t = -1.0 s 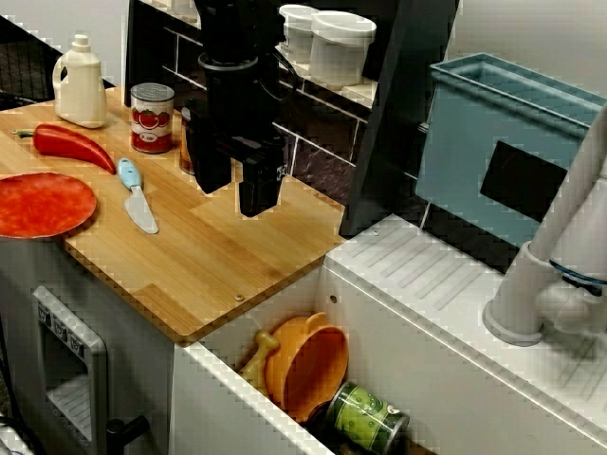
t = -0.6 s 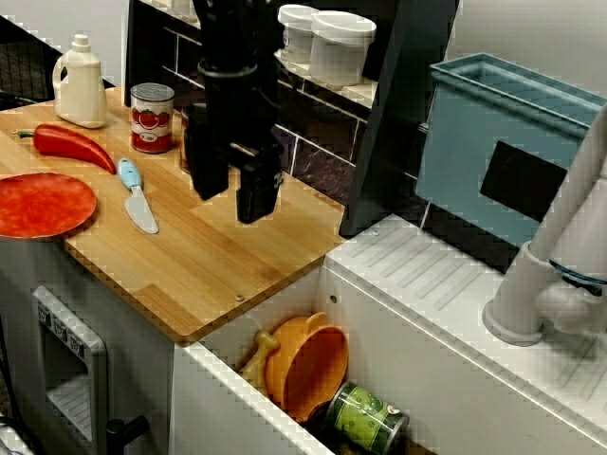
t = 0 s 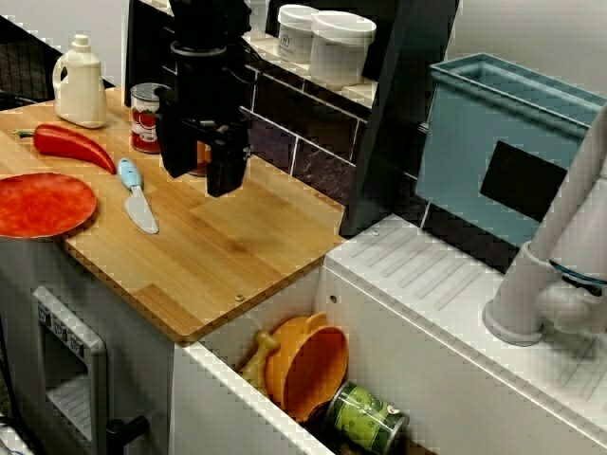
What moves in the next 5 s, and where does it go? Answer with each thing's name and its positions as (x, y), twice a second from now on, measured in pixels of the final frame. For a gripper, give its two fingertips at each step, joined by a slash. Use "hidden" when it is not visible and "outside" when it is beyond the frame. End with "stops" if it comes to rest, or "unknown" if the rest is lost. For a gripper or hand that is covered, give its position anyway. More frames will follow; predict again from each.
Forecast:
black robot gripper: (178, 174)/(220, 194) (137, 147)/(183, 159) (120, 162)/(172, 170) (130, 161)/(183, 171) (123, 151)/(175, 161) (111, 149)/(164, 159) (107, 155)/(160, 166) (105, 167)/(157, 179) (106, 179)/(158, 193) stops

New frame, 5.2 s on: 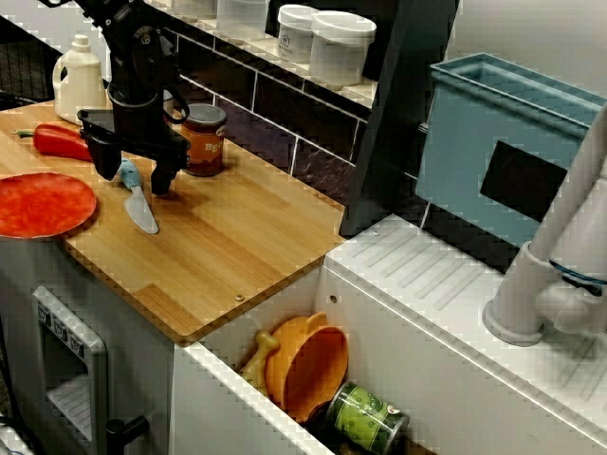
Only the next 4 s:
toy knife with light blue handle: (138, 197) (136, 197) (130, 198) (128, 202) (130, 208) (138, 207) stops
black robot gripper: (107, 179)/(159, 193) (112, 182)/(160, 196) (125, 185)/(156, 193) (132, 185)/(154, 191) (133, 185)/(154, 191) (135, 168)/(161, 173) (110, 168)/(148, 176) (90, 179)/(137, 189) (102, 174)/(149, 183)

